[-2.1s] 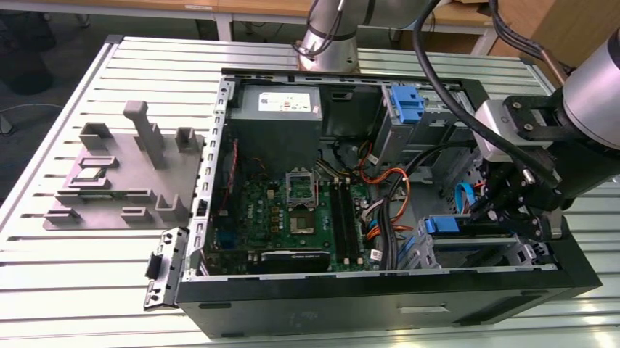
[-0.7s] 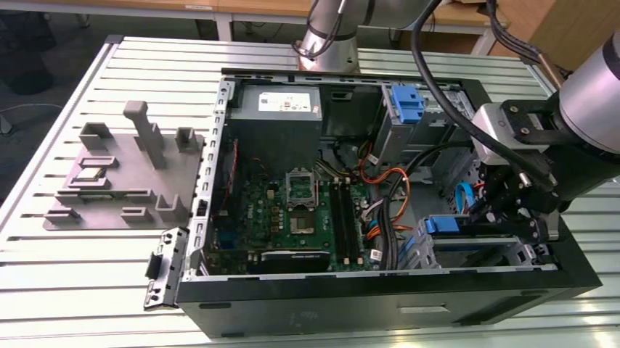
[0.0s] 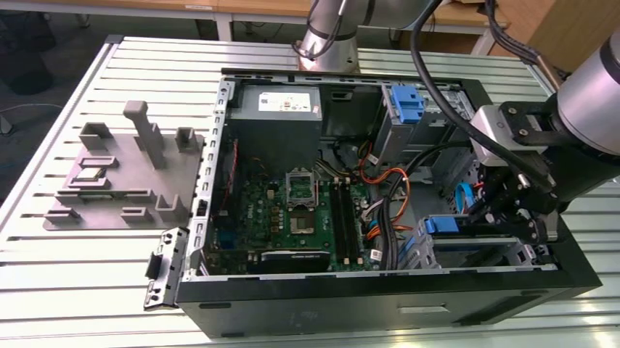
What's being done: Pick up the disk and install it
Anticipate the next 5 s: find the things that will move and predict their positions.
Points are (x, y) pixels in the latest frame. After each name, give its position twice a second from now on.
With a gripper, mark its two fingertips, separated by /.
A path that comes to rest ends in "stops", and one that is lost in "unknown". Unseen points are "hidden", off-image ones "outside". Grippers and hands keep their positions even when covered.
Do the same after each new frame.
gripper: (476, 215)/(477, 219) (476, 215)/(477, 220) (475, 213)/(478, 222) (476, 211)/(480, 221) (481, 206)/(485, 216) (483, 205)/(486, 216) (486, 206)/(490, 216) stops

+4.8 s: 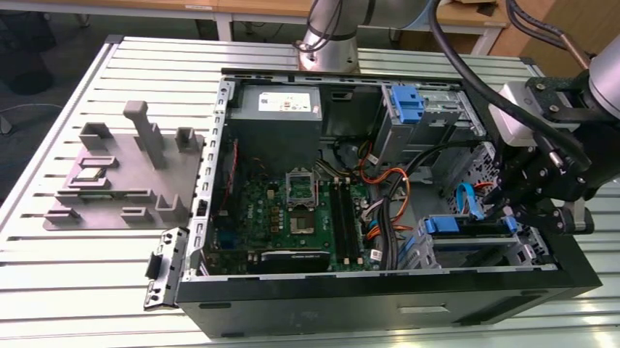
gripper: (489, 203)/(493, 213) (488, 203)/(492, 213) (489, 203)/(492, 213) (490, 202)/(493, 212) (491, 201)/(494, 211) (492, 201)/(494, 211) (492, 201)/(494, 211) (489, 196)/(492, 207) (485, 187)/(488, 197) (484, 182)/(486, 191) (489, 181)/(492, 190)

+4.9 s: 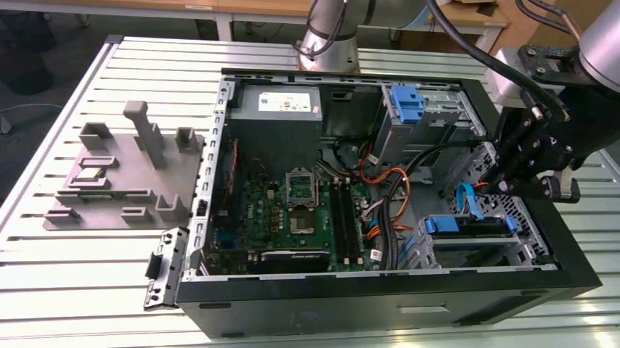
gripper: (488, 181)/(491, 190) (490, 180)/(493, 189) (494, 179)/(497, 188) (498, 178)/(501, 187) (497, 175)/(502, 190) (500, 175)/(505, 190) (504, 176)/(509, 191) (507, 176)/(512, 191) stops

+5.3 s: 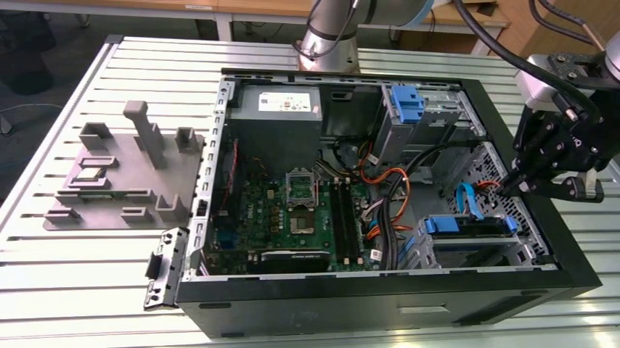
gripper: (507, 183)/(511, 194) (508, 186)/(510, 191) (508, 186)/(510, 191) (506, 187)/(507, 191) (502, 188)/(504, 193) (503, 193)/(505, 198) (503, 197)/(505, 202) (501, 200)/(503, 205) (499, 203)/(501, 208) (497, 206)/(499, 211) (496, 208)/(498, 213)

